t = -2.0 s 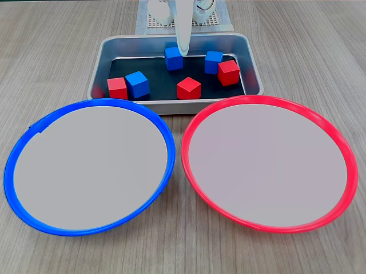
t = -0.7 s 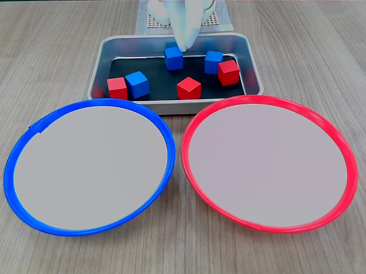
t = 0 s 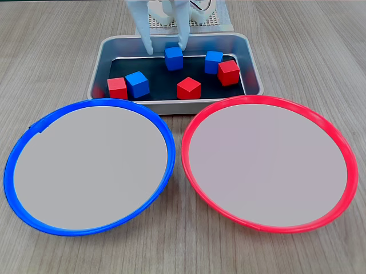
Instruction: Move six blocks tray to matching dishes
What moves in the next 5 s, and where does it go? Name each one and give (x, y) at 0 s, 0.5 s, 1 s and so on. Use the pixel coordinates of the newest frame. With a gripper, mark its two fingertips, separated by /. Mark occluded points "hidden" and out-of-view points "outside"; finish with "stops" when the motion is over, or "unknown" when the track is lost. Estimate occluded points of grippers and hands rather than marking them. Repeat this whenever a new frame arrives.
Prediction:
blue cube: (173, 58) (170, 56) (148, 92) (112, 155) (91, 193) stops
blue cube: (137, 84) (137, 84) (137, 84) (137, 84) (138, 82) (142, 76) (134, 90) (107, 133) (85, 167) stops
red cube: (117, 90) (117, 90) (117, 90) (117, 90) (117, 90) (118, 90) (118, 91) (118, 91) (122, 89) (143, 78) (165, 67)
white robot gripper: (150, 54)/(182, 50) (154, 60)/(182, 60) (150, 60)/(174, 63) (139, 55)/(161, 62) (132, 56)/(151, 65) (131, 66)/(146, 74) (127, 70)/(139, 77) (121, 65)/(127, 72) (120, 61)/(122, 69) (138, 60)/(144, 73) (156, 59)/(166, 78)

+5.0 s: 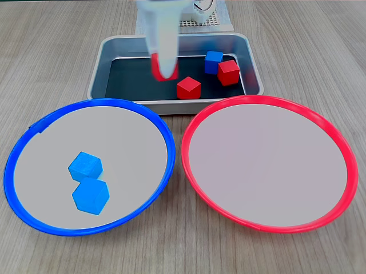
red cube: (165, 67) (267, 123) (266, 175) (266, 185) (266, 185) (277, 187) (284, 189) stops
red cube: (189, 90) (189, 90) (189, 90) (189, 90) (217, 86) (237, 128) (241, 156) stops
blue cube: (213, 63) (213, 63) (213, 63) (213, 63) (213, 63) (213, 63) (213, 63) (213, 63) (209, 63) (170, 72) (127, 132)
white robot gripper: (156, 59)/(166, 78) (240, 100)/(267, 112) (190, 60)/(202, 62) (176, 75)/(200, 85) (204, 78)/(228, 93) (224, 91)/(240, 99) (202, 71)/(218, 72) (193, 50)/(215, 51) (197, 58)/(219, 59) (158, 70)/(185, 76) (96, 112)/(135, 126)

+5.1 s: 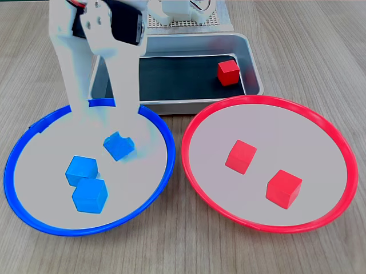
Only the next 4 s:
blue cube: (119, 146) (118, 162) stops
red cube: (228, 73) (228, 73) (228, 73) (224, 70) (242, 103) (282, 160) (279, 164) stops
white robot gripper: (83, 122)/(125, 137) (185, 60)/(191, 67) (219, 53)/(232, 73) (216, 62)/(227, 73) (224, 77)/(252, 82) (226, 79)/(254, 79) (179, 45)/(179, 43) (177, 54)/(177, 51) (176, 55)/(176, 52)

